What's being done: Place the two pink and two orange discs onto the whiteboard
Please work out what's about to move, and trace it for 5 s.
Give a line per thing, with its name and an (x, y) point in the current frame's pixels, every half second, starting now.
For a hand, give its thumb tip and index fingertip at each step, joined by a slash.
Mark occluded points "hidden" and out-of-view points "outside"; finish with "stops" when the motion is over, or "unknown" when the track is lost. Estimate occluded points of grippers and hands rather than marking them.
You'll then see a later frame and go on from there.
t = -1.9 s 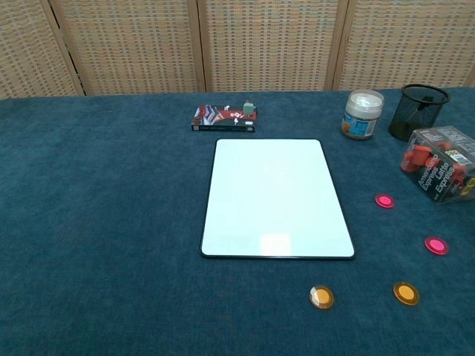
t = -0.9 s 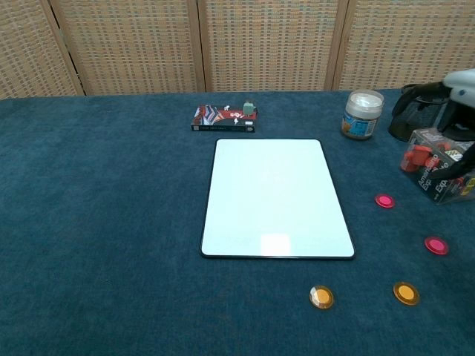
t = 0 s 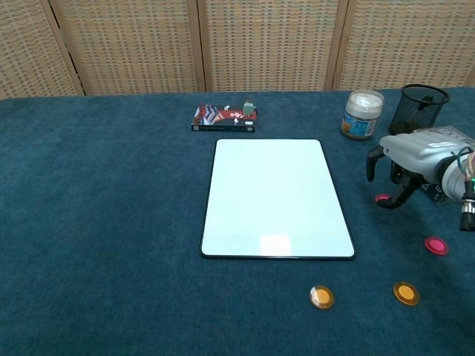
pink disc: (384, 200) (384, 200) (384, 200) (384, 201) (367, 191) (269, 172) (254, 211) stops
silver and black robot hand: (379, 202)/(370, 179) (386, 209)/(377, 186) (389, 211)/(381, 191) (390, 211)/(384, 193) (372, 201)/(369, 182) (273, 183)/(271, 165) (276, 203)/(265, 165) (384, 233)/(367, 200) (431, 247)/(412, 219) (441, 254)/(422, 228) (446, 257)/(428, 233)

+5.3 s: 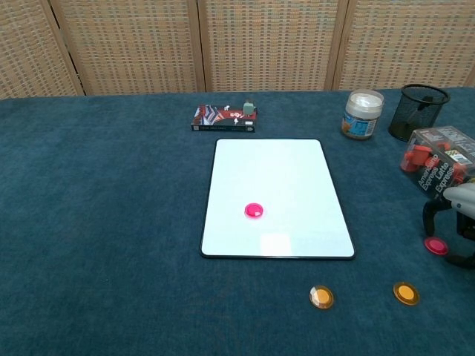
pink disc: (436, 245) (433, 249) (407, 231) (363, 208) (320, 200) (309, 204) stops
silver and black robot hand: (447, 257)/(430, 235) (441, 259)/(429, 238) (415, 242)/(405, 221) (370, 219)/(362, 199) (327, 206)/(320, 185) (331, 209)/(320, 183) (374, 235)/(358, 208) (414, 287)/(392, 258) (405, 301)/(384, 271) (409, 306)/(389, 278) (411, 308)/(394, 283)

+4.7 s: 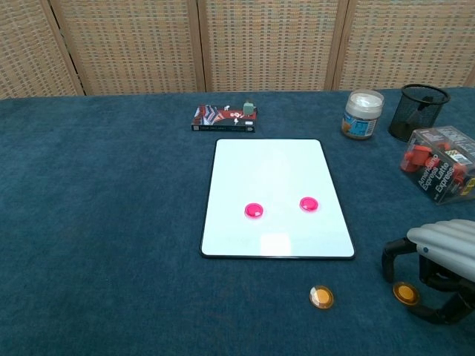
orange disc: (406, 293) (407, 294) (396, 284) (352, 239) (324, 220) (319, 227) (319, 231) hidden hidden (318, 231) (318, 231)
silver and black robot hand: (410, 308)/(390, 281) (412, 309)/(397, 284) (400, 298)/(386, 274) (353, 251)/(344, 230) (324, 232)/(315, 212) (324, 230)/(311, 209) (323, 245)/(305, 220) (312, 289)/(286, 263) (311, 304)/(282, 278) (330, 304)/(302, 280) (335, 309)/(308, 286)

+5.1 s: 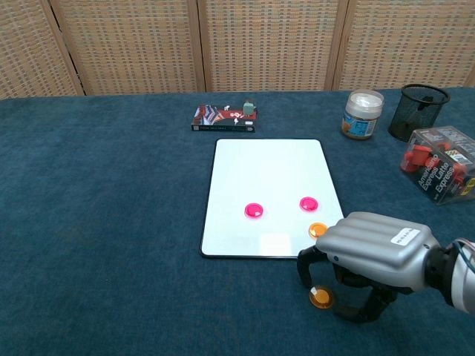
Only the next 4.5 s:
orange disc: (321, 297) (327, 302) (326, 294) (304, 254) (277, 229) (272, 230) (269, 236) stops
silver and black robot hand: (335, 310)/(309, 287) (338, 311)/(318, 290) (334, 303)/(318, 282) (312, 264)/(298, 244) (284, 239)/(274, 221) (279, 240)/(269, 222) (276, 246)/(267, 226) (273, 246)/(264, 226) (272, 254)/(246, 211) (287, 205)/(260, 157)

